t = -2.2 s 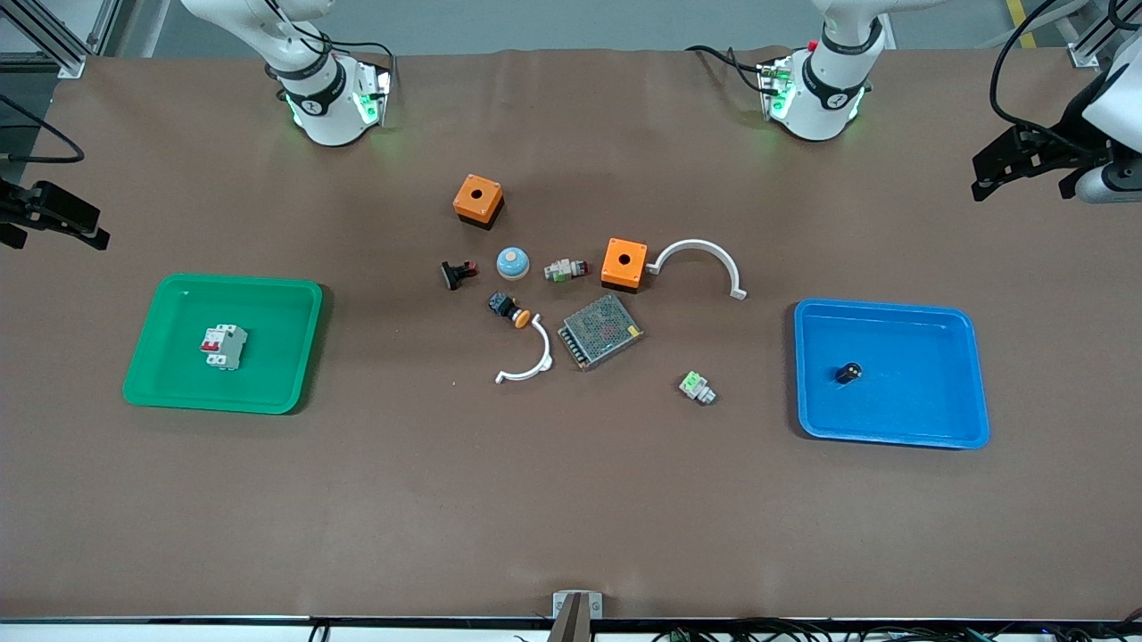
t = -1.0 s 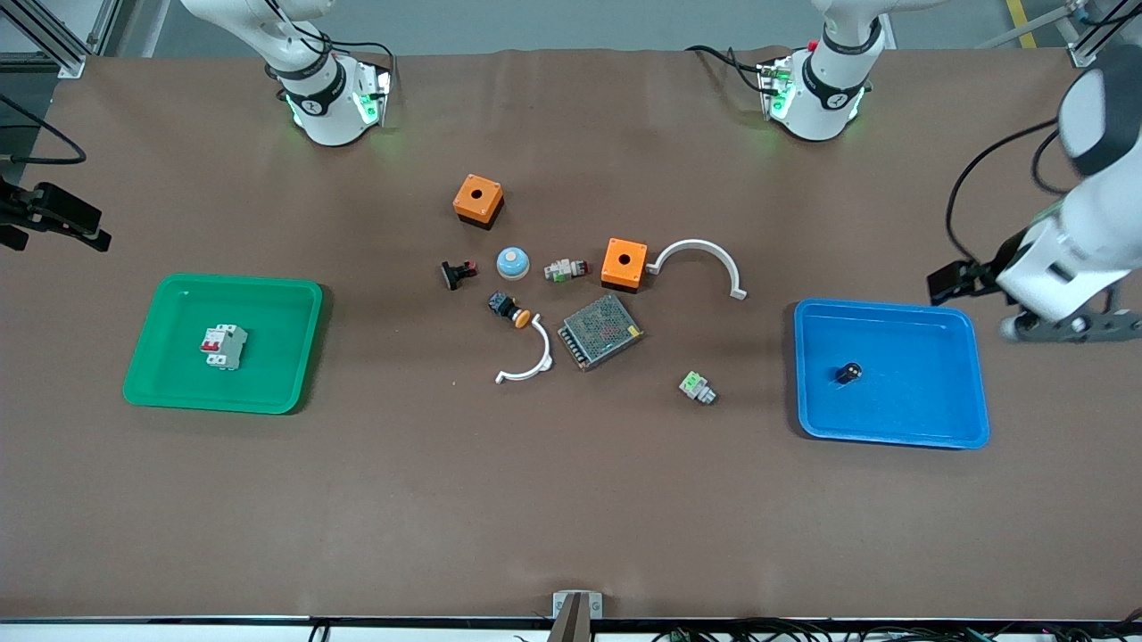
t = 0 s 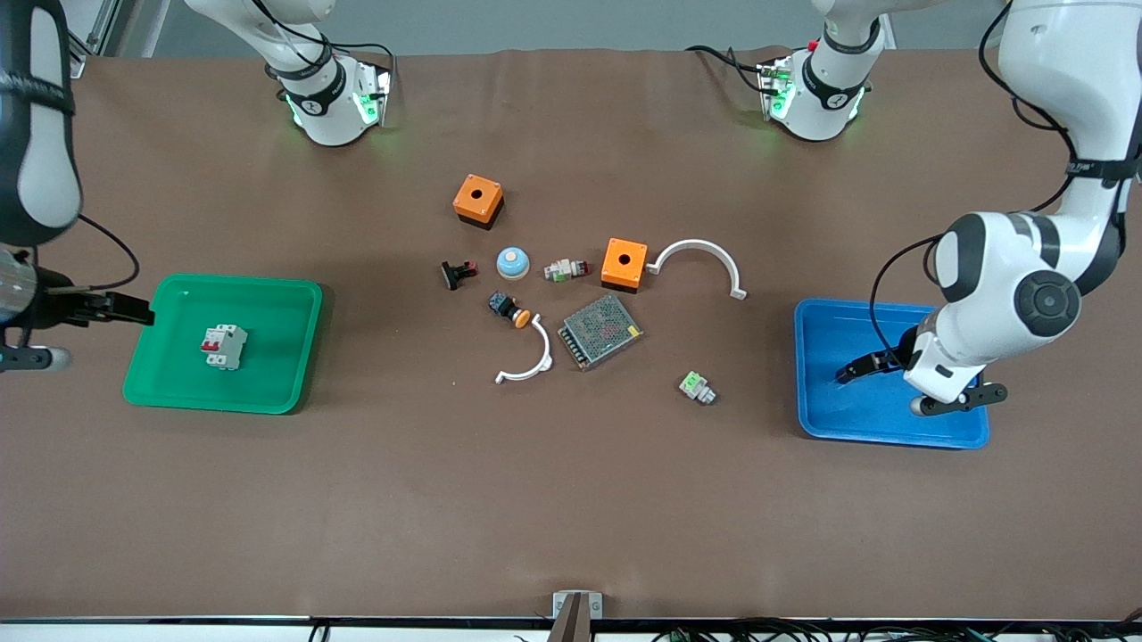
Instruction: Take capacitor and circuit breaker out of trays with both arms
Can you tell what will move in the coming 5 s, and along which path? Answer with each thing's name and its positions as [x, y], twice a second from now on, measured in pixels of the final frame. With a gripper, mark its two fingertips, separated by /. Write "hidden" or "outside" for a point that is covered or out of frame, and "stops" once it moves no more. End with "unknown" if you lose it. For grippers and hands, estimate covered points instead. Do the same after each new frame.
small black capacitor: [848, 373] [848, 373] [847, 372] [844, 366] [828, 357] [729, 331] [687, 321] stops
white circuit breaker with red switch: [223, 346] [223, 346] [223, 346] [221, 346] [219, 346] [222, 348] [281, 346] [379, 341] [436, 348] [456, 351] [460, 351]
robot's left gripper: [861, 372]/[909, 362] [842, 374]/[882, 366] [837, 376]/[866, 369] [844, 377]/[861, 373] [824, 361]/[841, 357] [728, 334]/[744, 327] [686, 324]/[700, 316] [687, 340]/[718, 322] [804, 396]/[848, 362] [904, 380]/[960, 350] [986, 302]/[1058, 285]
robot's right gripper: [92, 321]/[151, 320] [162, 333]/[212, 331] [188, 339]/[234, 338] [196, 342]/[233, 340] [207, 341]/[226, 340] [203, 344]/[223, 342] [266, 340]/[287, 342] [378, 329]/[399, 332] [430, 339]/[450, 342] [447, 346]/[467, 349] [439, 340]/[474, 346]

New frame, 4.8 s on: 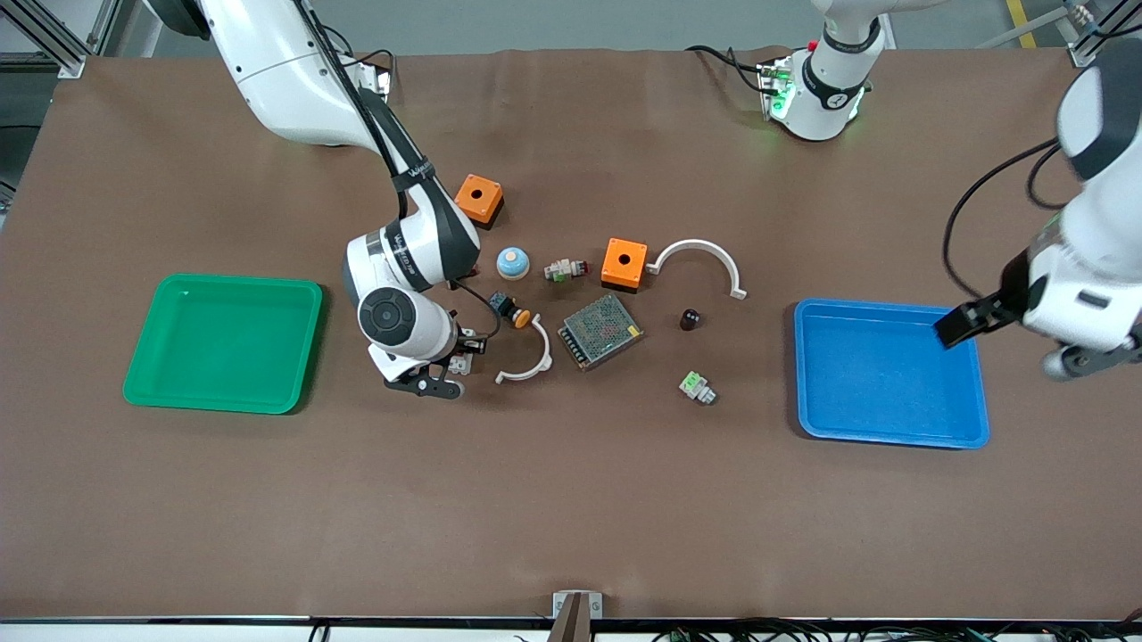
robot's left gripper: [948, 340]/[1015, 317] [1012, 266]/[1089, 256] [1015, 221]/[1095, 215] [1009, 215]/[1089, 210] [995, 212]/[1075, 209] [988, 210]/[1068, 209] [977, 214]/[1057, 214] [973, 223]/[1052, 224] [977, 217]/[1058, 217] stops
robot's right gripper: [448, 345]/[469, 348] [410, 312]/[459, 321] [272, 248]/[327, 252] [154, 237]/[213, 239] [62, 230]/[131, 230] [24, 245]/[99, 246] [22, 249]/[98, 249] [7, 245]/[85, 245] [32, 245]/[108, 243] [38, 243]/[113, 241] [41, 241]/[116, 239]

